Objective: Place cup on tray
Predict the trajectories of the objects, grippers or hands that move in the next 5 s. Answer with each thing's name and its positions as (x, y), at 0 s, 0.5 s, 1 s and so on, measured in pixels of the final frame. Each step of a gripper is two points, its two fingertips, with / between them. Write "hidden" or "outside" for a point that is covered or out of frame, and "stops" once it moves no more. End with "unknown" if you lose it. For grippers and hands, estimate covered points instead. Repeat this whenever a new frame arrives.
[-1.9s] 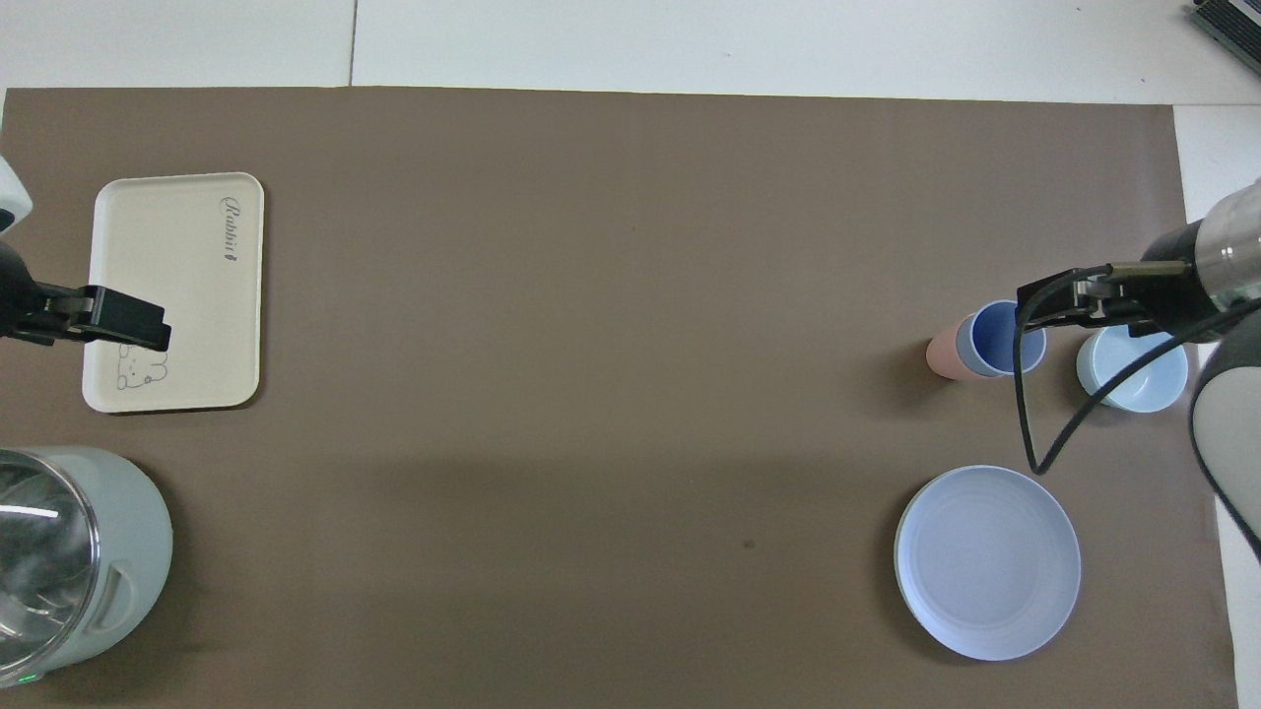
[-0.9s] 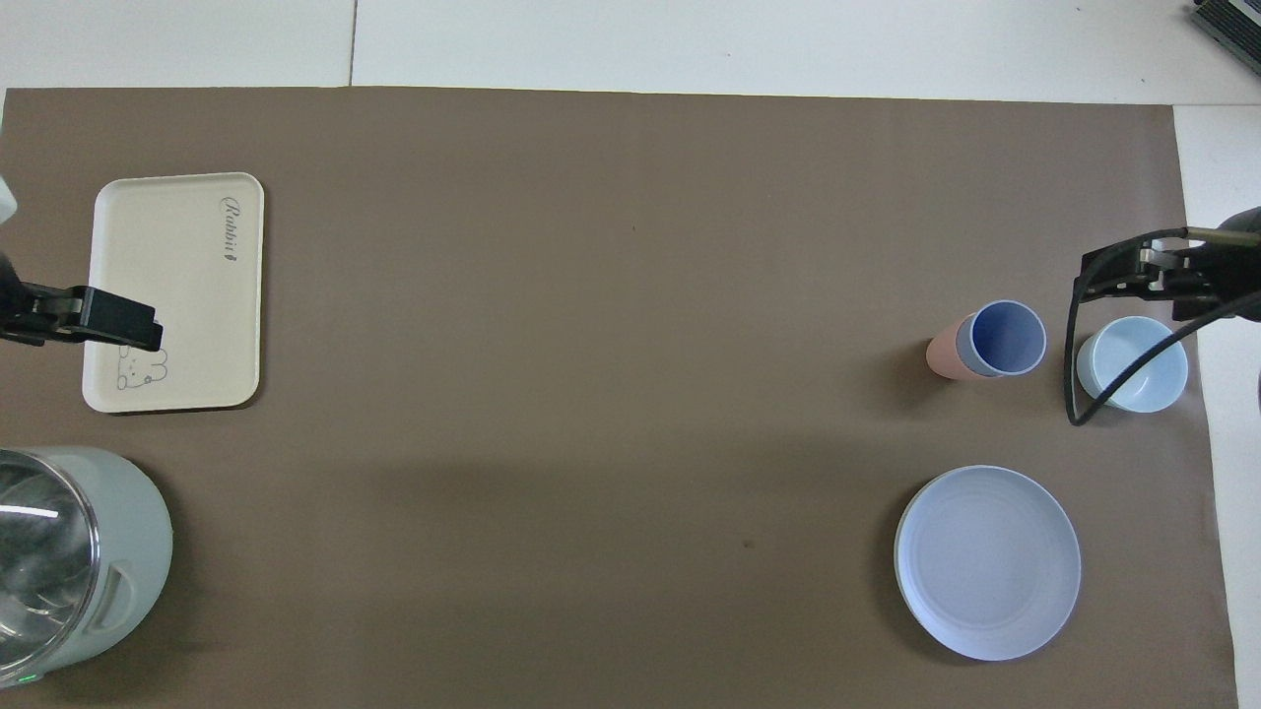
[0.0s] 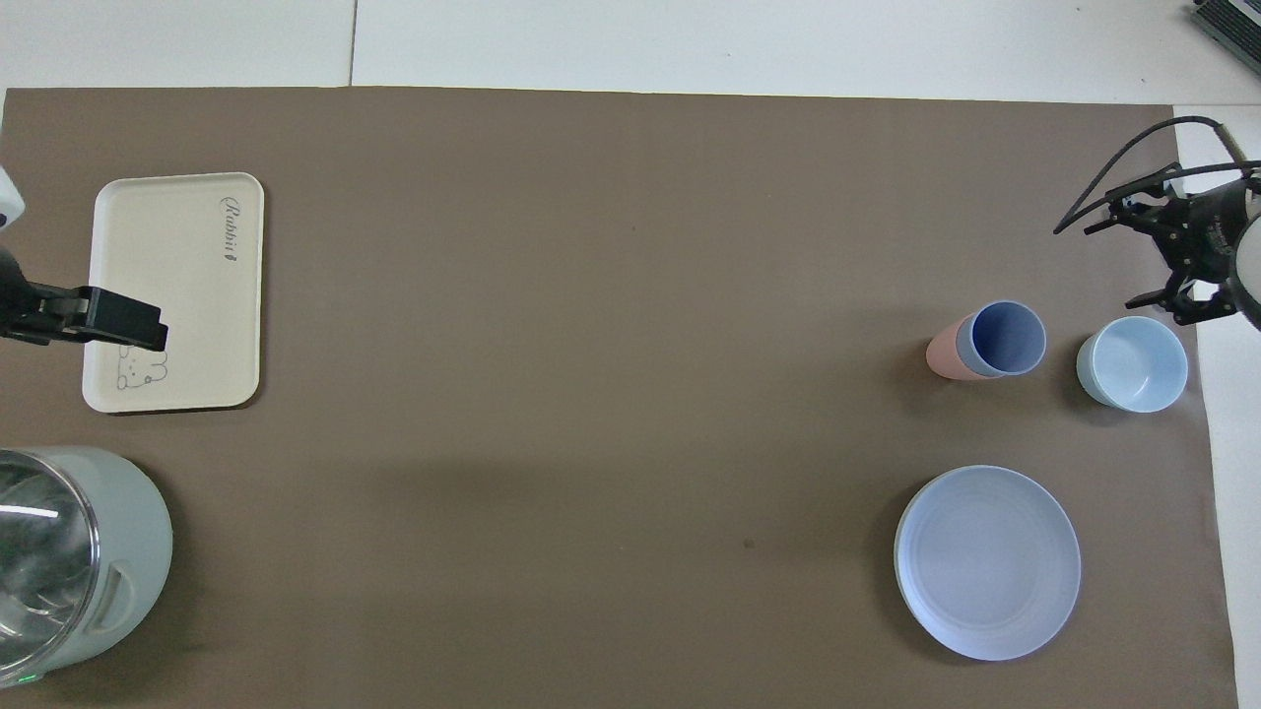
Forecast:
blue cup: (991, 343) (991, 343) (991, 343) (991, 343) (991, 343) (980, 349) (947, 353) (848, 337) (734, 325) (666, 328) (634, 342)
pink cup: (967, 349) (967, 349) (967, 349) (967, 349) (967, 349) (957, 355) (922, 358) (833, 343) (731, 334) (668, 339) (644, 350)
robot's left gripper: (155, 336)/(46, 331) (158, 336)/(49, 331) (159, 336)/(49, 331) (160, 336)/(50, 331) (161, 337)/(52, 331) (162, 339)/(54, 333) (163, 340)/(55, 334) (242, 327)/(137, 332) (525, 324)/(428, 357) (590, 283)/(506, 335) (619, 304)/(557, 340)
robot's right gripper: (1132, 298)/(1093, 230) (1087, 346)/(1059, 277) (1051, 357)/(1034, 286) (1025, 367)/(1014, 298) (980, 389)/(970, 322) (958, 389)/(950, 323) (907, 391)/(896, 334) (826, 383)/(811, 321) (720, 384)/(709, 316) (666, 388)/(658, 318) (640, 398)/(633, 327)

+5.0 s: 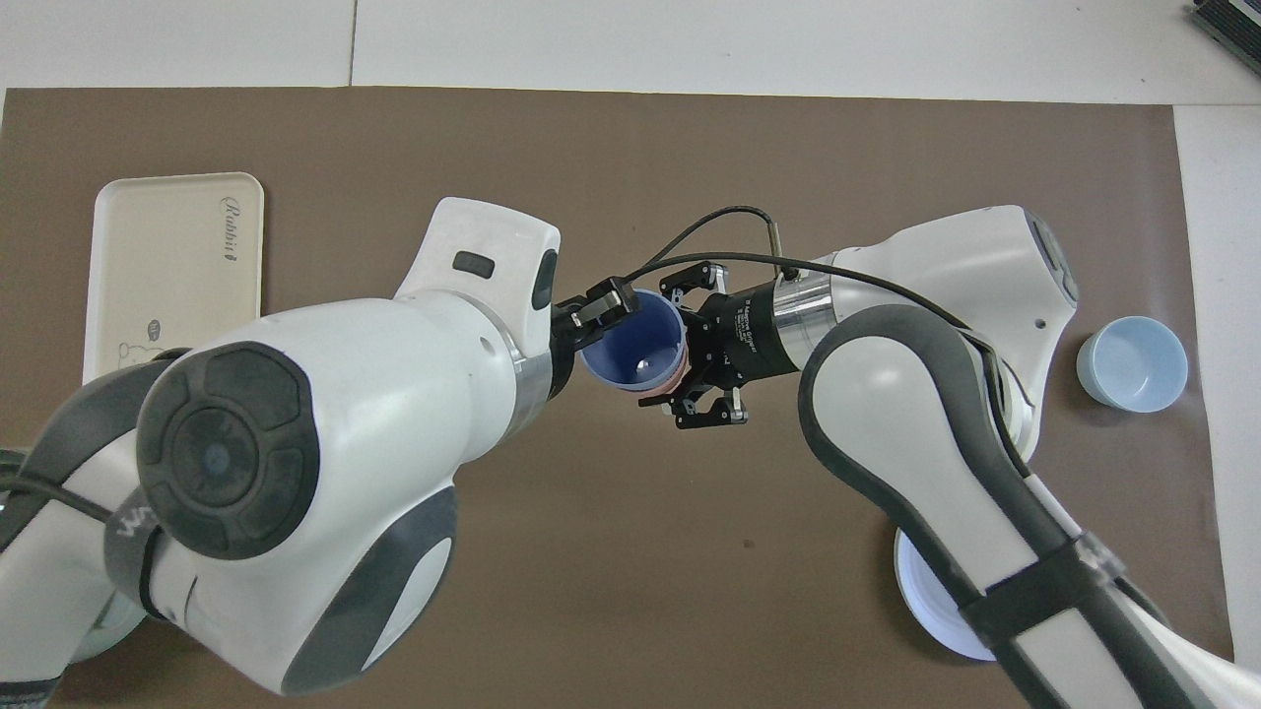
blue cup: (634, 343) (634, 334) (603, 318) (429, 274) (273, 266) (163, 267) (175, 282) stops
pink cup: (644, 351) (644, 345) (651, 341) (709, 303) (812, 314) (904, 325) (933, 314) stops
robot's left gripper: (618, 303)/(556, 340) (600, 329)/(587, 336) (570, 326)/(563, 330) (393, 283)/(387, 287) (126, 267)/(120, 268) (124, 265)/(119, 266) (141, 269)/(121, 272) (135, 265)/(54, 268) (177, 347)/(82, 334) (262, 360)/(164, 352) (169, 350)/(51, 342)
robot's right gripper: (643, 397)/(635, 327) (644, 391)/(638, 321) (648, 385)/(642, 315) (690, 353)/(691, 283) (816, 349)/(815, 285) (881, 359)/(877, 303) (908, 344)/(907, 289) (905, 349)/(904, 295) (931, 361)/(928, 294) (973, 356)/(962, 288) (1055, 370)/(1010, 308)

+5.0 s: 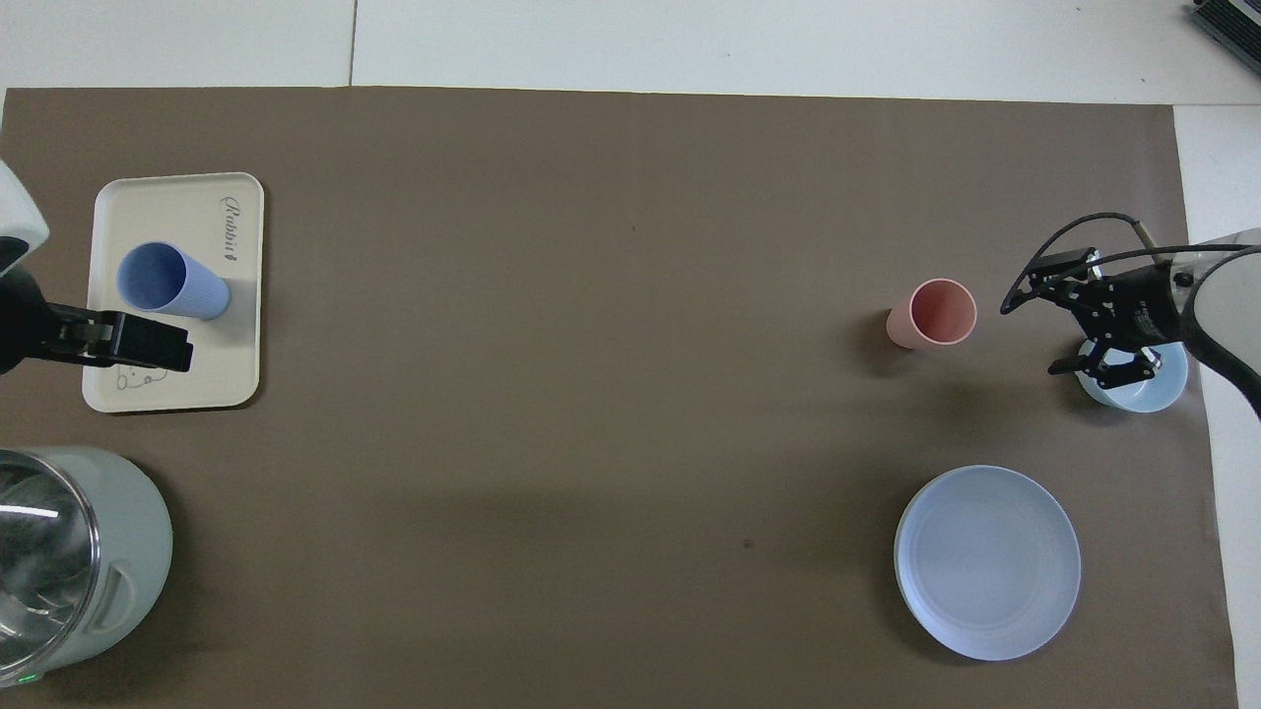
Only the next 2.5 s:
robot's left gripper: (175, 354)/(59, 345) (165, 336)/(50, 323) (141, 331)/(28, 322) (152, 336)/(39, 330) stops
robot's right gripper: (1051, 366)/(1009, 303) (1065, 381)/(999, 335) (1079, 339)/(983, 319) (1117, 338)/(1014, 319) (1129, 358)/(1022, 345) (1139, 352)/(1032, 340)

